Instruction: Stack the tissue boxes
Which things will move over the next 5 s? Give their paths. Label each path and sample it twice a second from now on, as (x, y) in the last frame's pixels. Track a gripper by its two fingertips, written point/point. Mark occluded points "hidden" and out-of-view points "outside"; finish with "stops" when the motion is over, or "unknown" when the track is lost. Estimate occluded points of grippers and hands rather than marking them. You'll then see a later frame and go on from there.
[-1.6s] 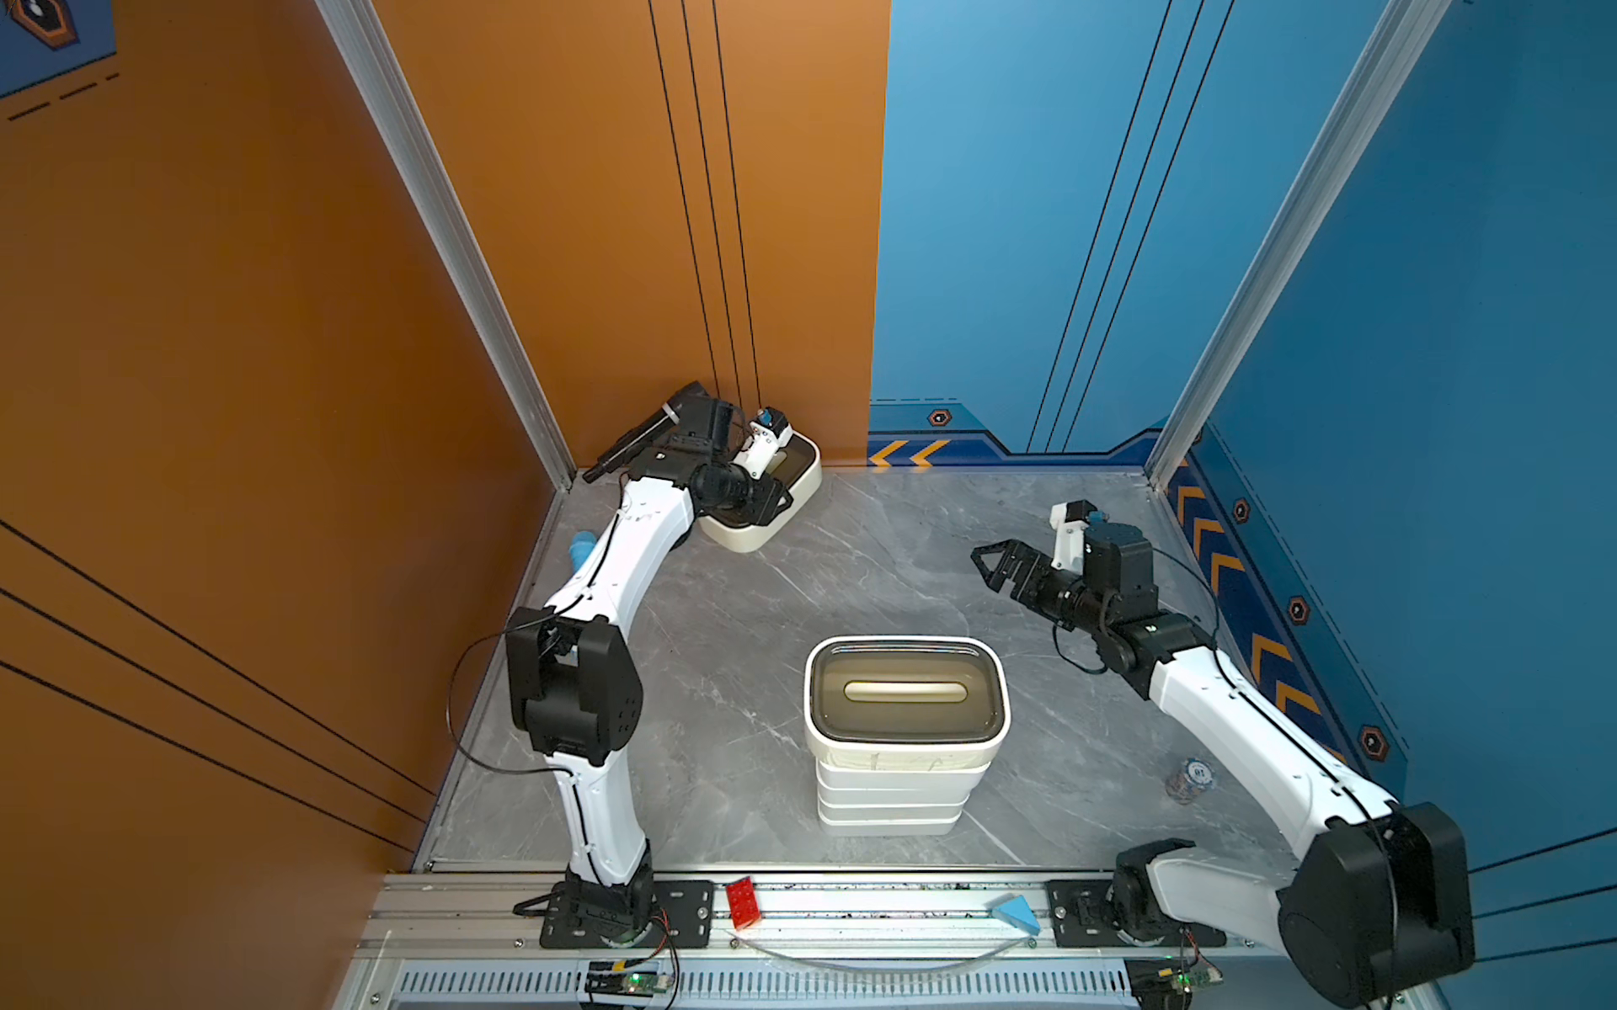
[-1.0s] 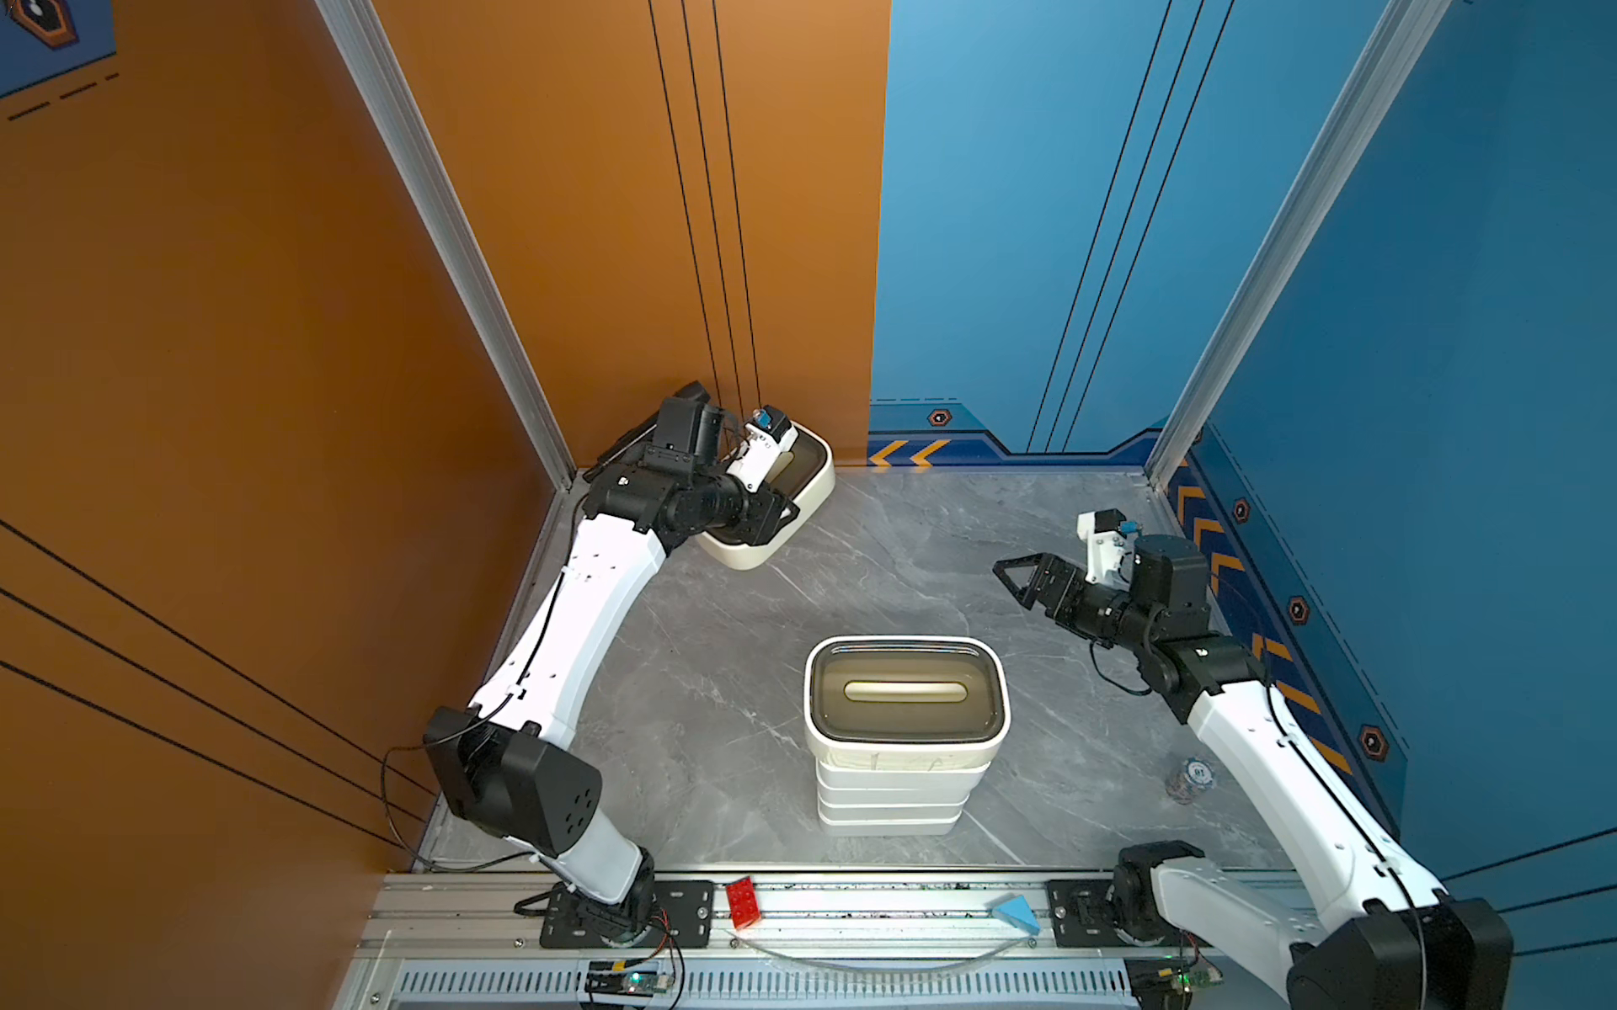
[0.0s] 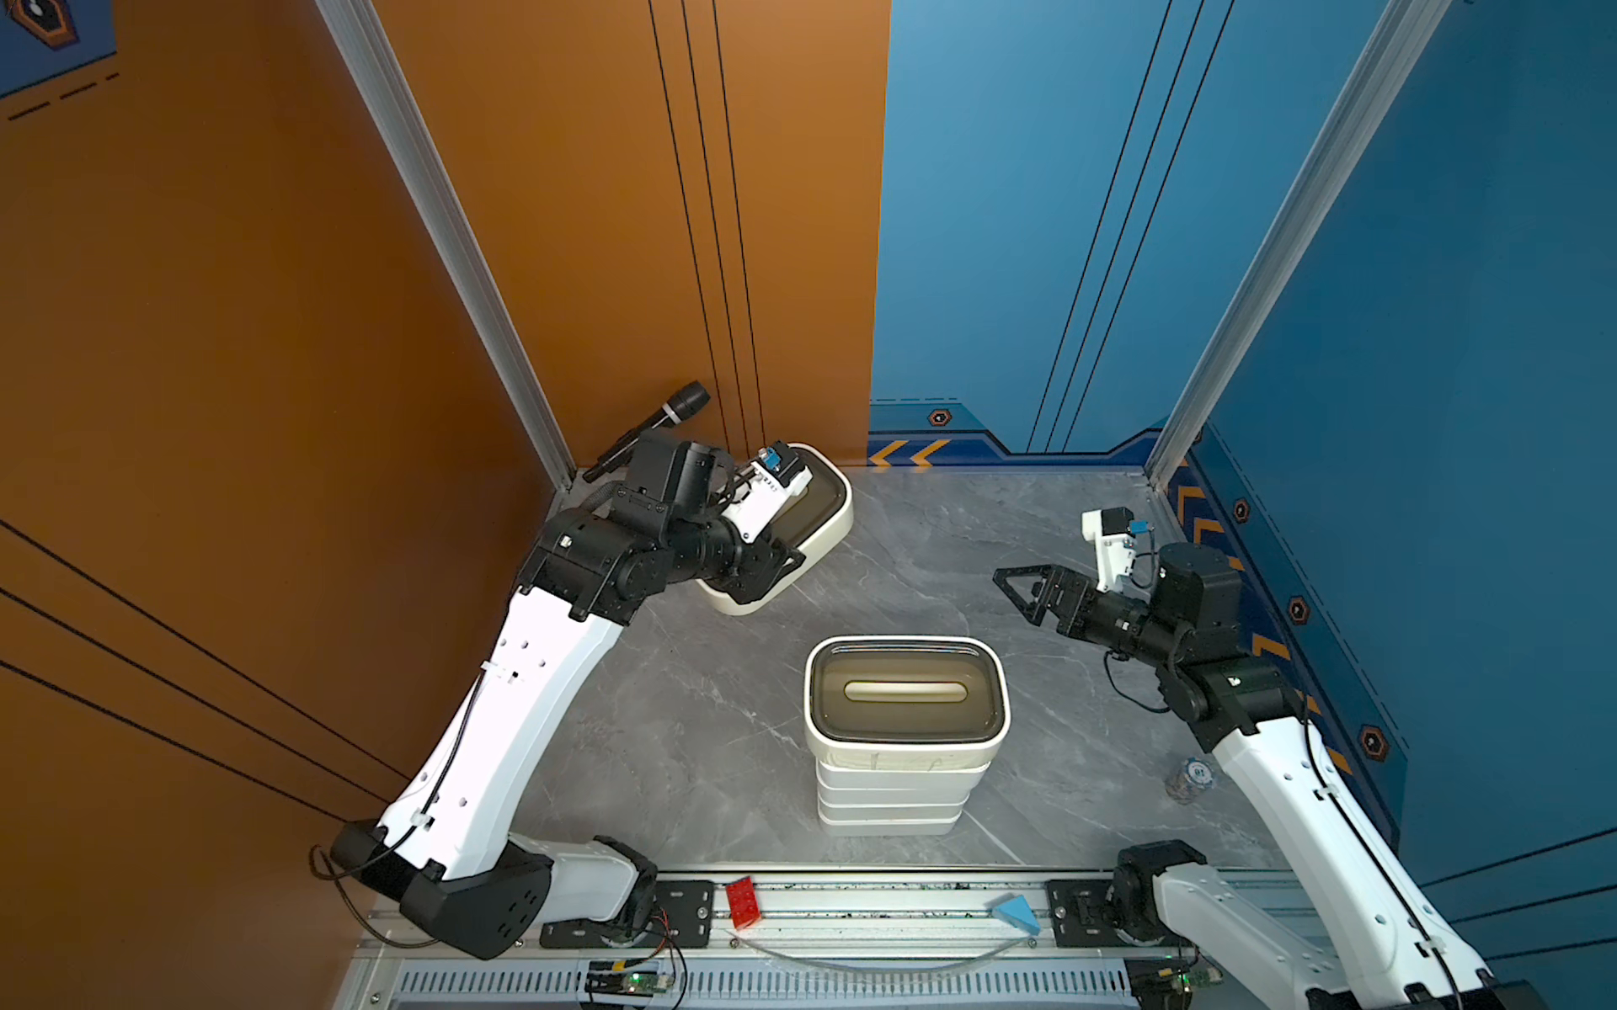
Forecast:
cream tissue box with brown lid: (778, 528) (803, 549) (827, 570) (851, 592) (883, 620) (902, 639) (915, 650) (922, 658) stops
robot's left gripper: (772, 533)/(800, 560) (796, 547)/(819, 580) (821, 568)/(837, 609) (835, 596)/(846, 641) (868, 630)/(872, 678) (882, 648)/(884, 698) (898, 655)/(900, 706) (908, 663)/(911, 714) stops
robot's right gripper: (997, 576)/(1034, 588) (998, 579)/(1033, 581) (1010, 594)/(1047, 579) (1014, 626)/(1050, 589) (1016, 675)/(1043, 615) (1025, 714)/(1048, 642) (1028, 723)/(1051, 649) stops

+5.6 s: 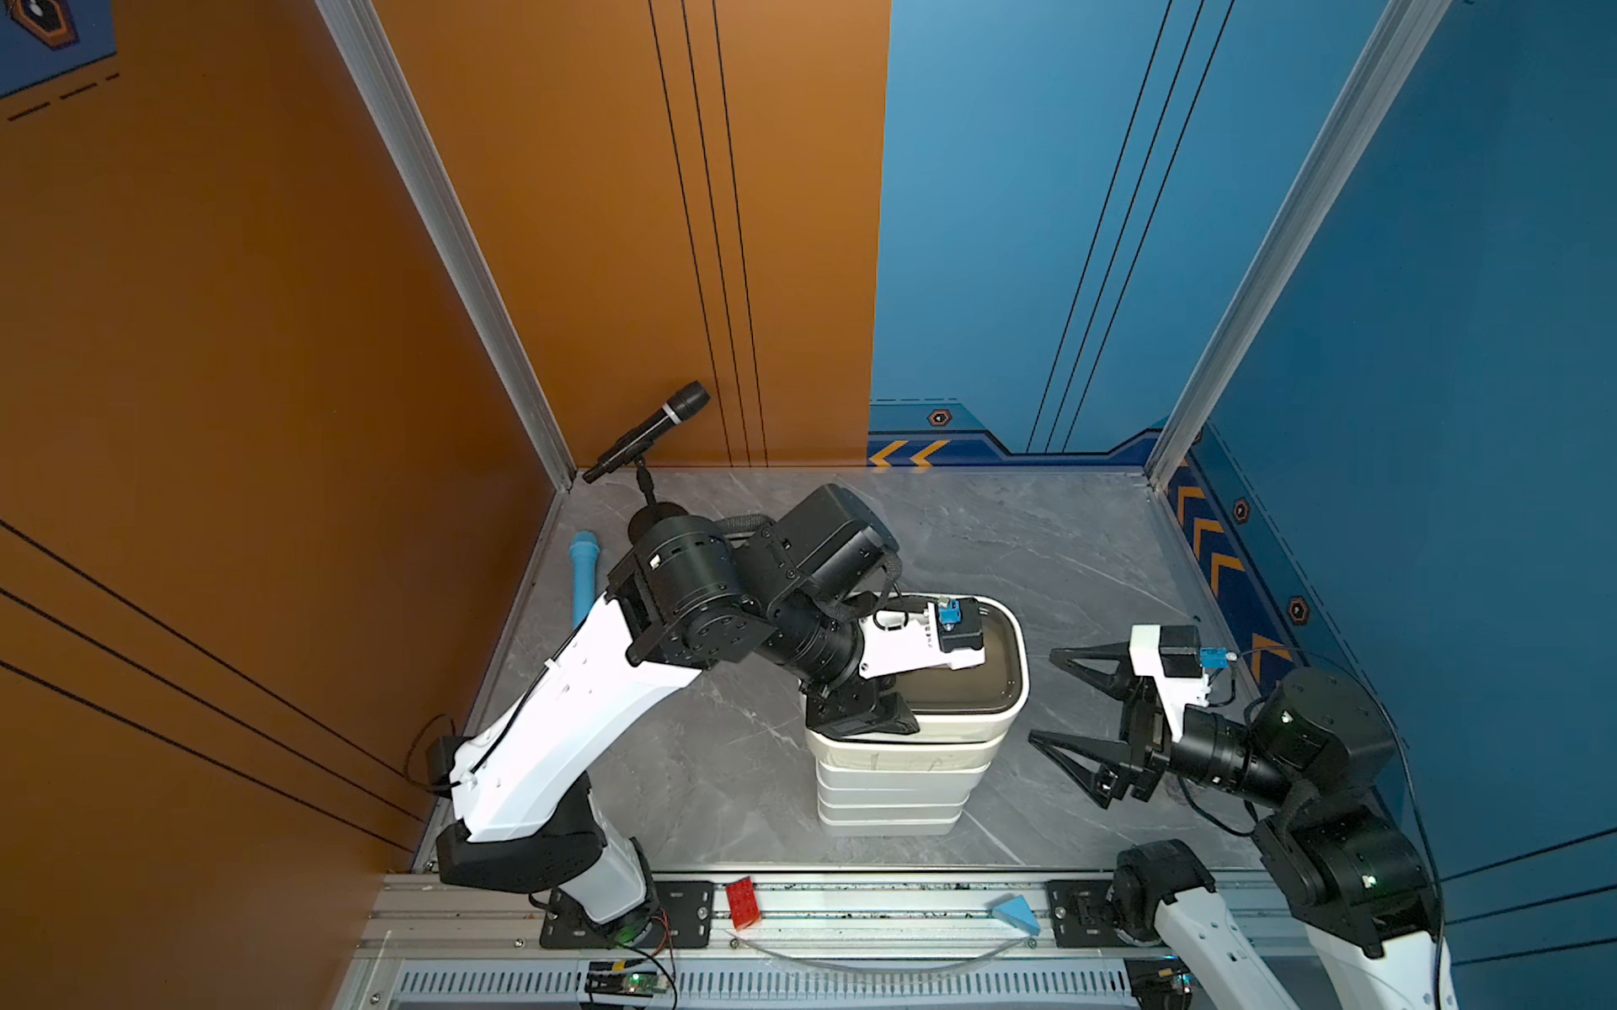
robot's left gripper: (909, 676)/(912, 728) (910, 680)/(913, 733) (913, 677)/(918, 731) (910, 674)/(916, 728) (910, 669)/(915, 728) (910, 668)/(916, 729) (910, 666)/(916, 731) (901, 654)/(906, 727) (855, 532)/(883, 610) (648, 494)/(720, 500) (630, 628)/(694, 620)
robot's right gripper: (1030, 731)/(1050, 656) (1029, 732)/(1048, 656) (1029, 733)/(1047, 657) (1028, 734)/(1047, 658) (1028, 734)/(1046, 657) (1028, 736)/(1045, 658) (1028, 736)/(1045, 658) (1034, 725)/(1056, 648) (1056, 672)/(1088, 596) (1100, 519)/(1149, 536) (1053, 619)/(1117, 630)

